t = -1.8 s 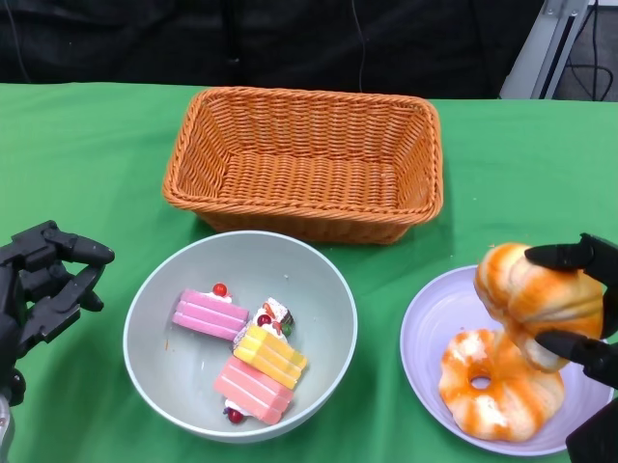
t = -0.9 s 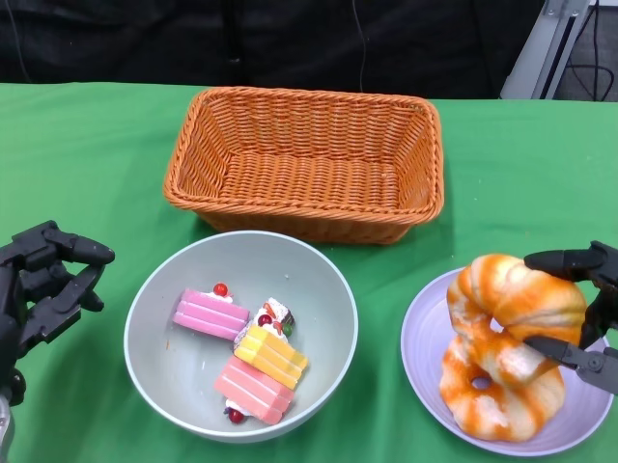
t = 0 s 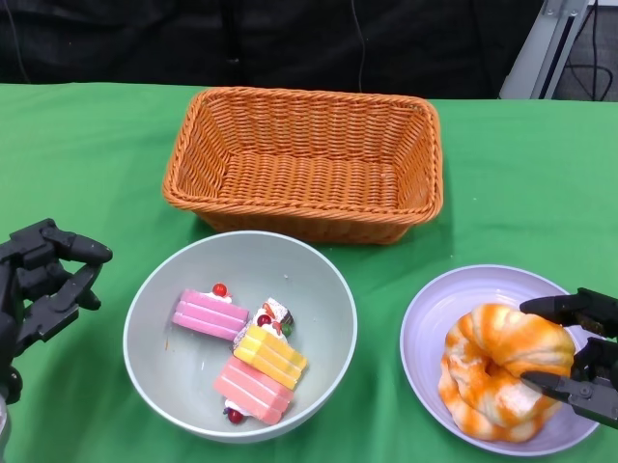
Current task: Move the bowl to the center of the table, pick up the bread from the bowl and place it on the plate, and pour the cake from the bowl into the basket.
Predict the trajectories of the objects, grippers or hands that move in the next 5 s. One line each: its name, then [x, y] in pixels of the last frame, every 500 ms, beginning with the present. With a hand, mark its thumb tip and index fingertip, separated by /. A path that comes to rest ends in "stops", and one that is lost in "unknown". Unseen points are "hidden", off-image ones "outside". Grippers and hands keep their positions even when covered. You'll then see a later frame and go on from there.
orange-striped ring bread: [510, 365] [506, 363] [502, 351] [501, 352] [502, 353] [503, 353] [500, 352] [500, 350] [499, 350] [498, 349] [496, 344]
orange-striped ring bread: [500, 386] [497, 384] [488, 367] [486, 364] [489, 360] [493, 355] [493, 353] stops
lavender plate: [507, 360] [505, 359] [491, 343] [488, 339] [487, 336] [488, 334] [488, 332] [488, 332] [488, 332] [487, 331] [485, 327]
right robot hand: [520, 376]/[519, 307] [516, 374]/[516, 305] [508, 371]/[519, 287] [507, 373]/[519, 287] [505, 373]/[521, 287] [503, 372]/[521, 286] [501, 374]/[517, 283] [502, 375]/[518, 281] [503, 379]/[518, 280] [505, 379]/[520, 278] [507, 375]/[521, 273]

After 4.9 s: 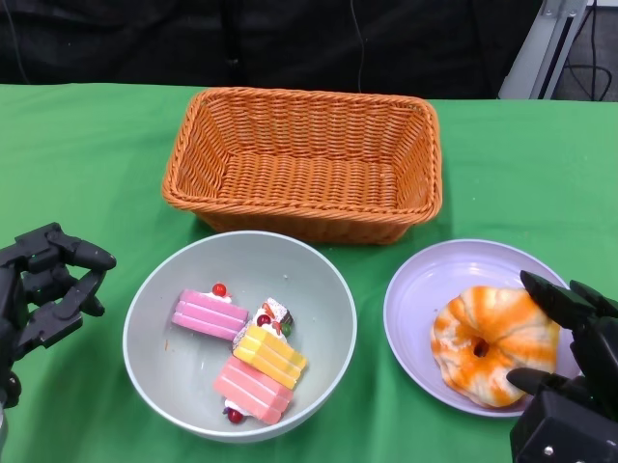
left robot hand: [102, 270]/[114, 262] [102, 270]/[114, 262] [103, 270]/[115, 263] [104, 271]/[115, 263] [105, 271]/[116, 264] [105, 272]/[117, 264] [106, 273]/[118, 266] [106, 274]/[119, 267] [107, 277]/[119, 270] [106, 279]/[119, 271] [109, 280]/[122, 274]
right robot hand: [507, 376]/[521, 274] [506, 372]/[519, 268] [508, 365]/[525, 259] [514, 361]/[538, 253] [518, 362]/[544, 253] [505, 365]/[528, 255] [480, 369]/[502, 252] [456, 373]/[476, 249] [434, 404]/[448, 282] [429, 414]/[437, 310] [453, 390]/[463, 330]

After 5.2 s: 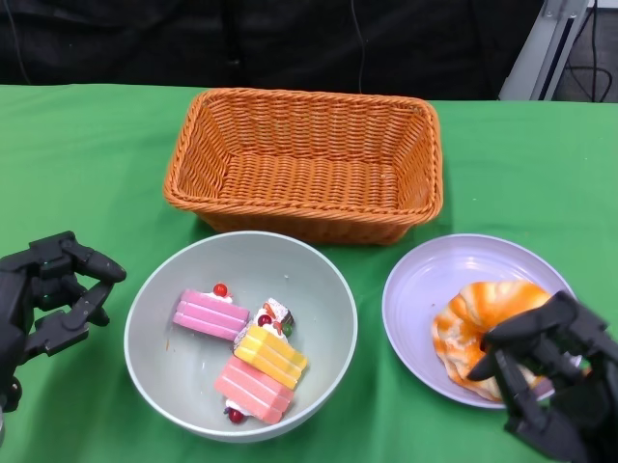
pale green bowl: [240, 337] [240, 337] [244, 337] [275, 340] [291, 343] [260, 341] stops
purple-pink cake slice: [210, 313] [210, 313] [212, 313] [231, 310] [242, 310] [226, 318] [217, 327] stops
yellow cake slice: [270, 353] [270, 353] [272, 353] [293, 352] [306, 351] [294, 346] [292, 352] stops
salmon-pink cake slice: [252, 392] [252, 392] [254, 392] [276, 394] [292, 395] [287, 390] [283, 395] stops
chocolate cake slice: [264, 329] [264, 329] [265, 329] [274, 333] [281, 336] stops
left robot hand: [111, 282]/[125, 276] [115, 287]/[129, 280] [134, 317]/[159, 285] [139, 381]/[190, 325] [136, 421]/[204, 349] [110, 378]/[161, 313] [102, 369]/[150, 306] [104, 374]/[155, 308] [126, 400]/[182, 340] [148, 425]/[209, 373] [168, 442]/[233, 398]
right robot hand: [469, 377]/[483, 340] [491, 376]/[510, 327] [491, 381]/[506, 330] [484, 406]/[498, 356] [478, 425]/[492, 376] [475, 425]/[489, 376] [476, 427]/[489, 379] [477, 437]/[491, 390] [475, 446]/[492, 400] [474, 456]/[494, 411] [472, 461]/[494, 420]

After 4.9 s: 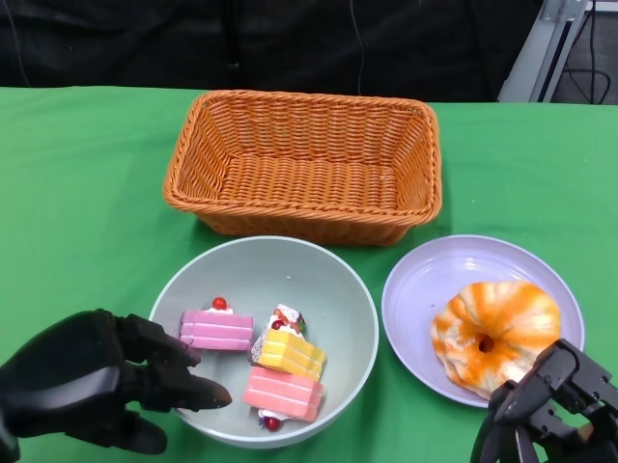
pale green bowl: [263, 341] [265, 344] [268, 344] [272, 351] [279, 329] [298, 278] [319, 222] [340, 166] [369, 129] [399, 97] [412, 84]
purple-pink cake slice: [217, 327] [226, 326] [226, 327] [230, 334] [236, 316] [254, 274] [275, 227] [296, 180] hidden hidden hidden
yellow cake slice: [292, 352] [296, 358] [297, 356] [302, 363] [311, 342] [329, 290] [349, 232] [369, 175] [383, 133] [396, 96] hidden
salmon-pink cake slice: [283, 395] [283, 400] [286, 398] [291, 407] [300, 384] [320, 330] [342, 269] [365, 209] hidden hidden hidden
chocolate cake slice: [278, 337] [286, 339] [286, 339] [291, 344] [299, 325] [318, 277] [339, 222] [361, 168] hidden hidden hidden
left robot hand: [165, 445]/[231, 399] [178, 433]/[240, 392] [200, 443]/[258, 411] [214, 458]/[258, 438] [224, 434]/[244, 414] [249, 381]/[265, 351] [278, 323]/[294, 280] [306, 264]/[322, 210] [347, 217]/[353, 152] [391, 172]/[384, 98] [401, 133]/[379, 63]
right robot hand: [473, 461]/[495, 420] [468, 461]/[489, 422] [466, 461]/[489, 425] [467, 461]/[490, 425] [467, 461]/[490, 424] [464, 461]/[488, 426] [461, 461]/[485, 427] [458, 461]/[482, 429] [458, 461]/[480, 432] [458, 461]/[478, 436] [458, 461]/[478, 440]

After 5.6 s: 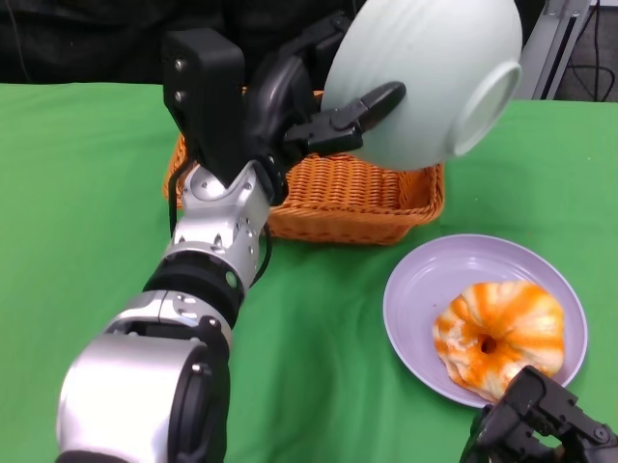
pale green bowl: [422, 75] [414, 67] [402, 72] [388, 87] [389, 74] [408, 41] [418, 39] [387, 108] [356, 176] [294, 213] [244, 282]
left robot hand: [404, 88]/[362, 27] [393, 65]/[350, 22] [377, 55]/[336, 32] [353, 54]/[317, 63] [351, 38]/[315, 53] [378, 34]/[333, 2] [380, 87]/[343, 10] [336, 180]/[327, 123] [292, 273]/[311, 237] [233, 315]/[247, 291] [177, 381]/[192, 369]

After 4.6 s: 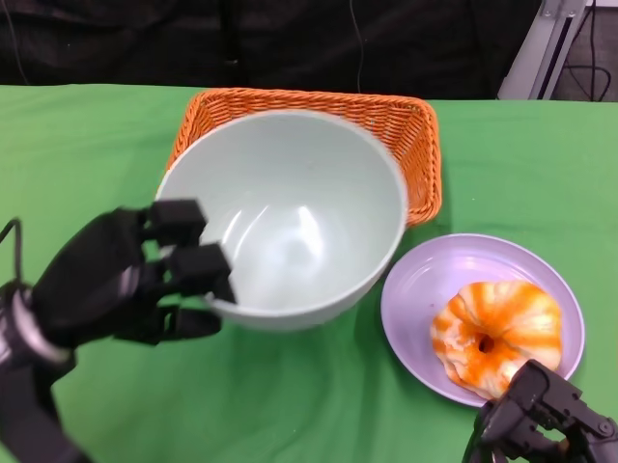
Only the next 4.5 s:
pale green bowl: [281, 220] [243, 292] [237, 335] [239, 339] [235, 342] [231, 343] [231, 343] [231, 343] [228, 347] [224, 350]
left robot hand: [221, 323]/[235, 302] [173, 390]/[190, 378] [160, 425]/[183, 416] [167, 429]/[194, 414] [162, 435]/[206, 391] [142, 448]/[207, 343] [170, 420]/[221, 327] [211, 381]/[239, 321] [228, 395]/[244, 369] [239, 423]/[246, 432]
right robot hand: [460, 461]/[481, 437] [461, 461]/[482, 437] [464, 461]/[485, 436] [465, 461]/[486, 439] [465, 461]/[487, 439] [465, 461]/[486, 439] [460, 461]/[481, 436] [455, 461]/[474, 433] [441, 461]/[453, 442] [425, 461]/[429, 454]

